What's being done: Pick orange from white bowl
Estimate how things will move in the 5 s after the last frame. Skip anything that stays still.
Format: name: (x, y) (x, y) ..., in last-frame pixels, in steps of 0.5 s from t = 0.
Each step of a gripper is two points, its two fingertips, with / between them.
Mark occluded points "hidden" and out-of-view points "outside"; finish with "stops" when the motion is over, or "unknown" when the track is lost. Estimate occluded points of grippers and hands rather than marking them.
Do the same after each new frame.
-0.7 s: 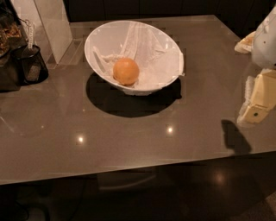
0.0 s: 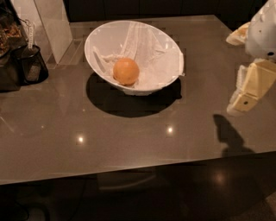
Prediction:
robot gripper: (232, 113)/(227, 41) (204, 90)/(196, 25) (192, 81)/(184, 20) (182, 78)/(173, 21) (166, 75)/(155, 27) (156, 73)/(146, 33) (152, 73)/(141, 32) (145, 69)/(134, 30) (144, 72)/(134, 35) (142, 78)/(134, 43) (139, 82)/(132, 51)

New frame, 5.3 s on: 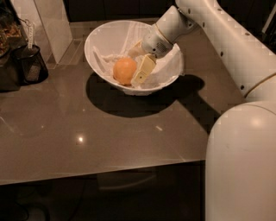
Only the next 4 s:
orange: (126, 71) (126, 71) (126, 71) (126, 71) (125, 71) (130, 67) (141, 63) (156, 59) (171, 55)
robot gripper: (135, 85)/(129, 54) (132, 85)/(127, 55) (129, 85)/(124, 58) (128, 85)/(124, 60) (125, 85)/(123, 62) (129, 82)/(127, 58) (138, 80)/(138, 53) (151, 78)/(154, 47) (164, 76)/(169, 42)

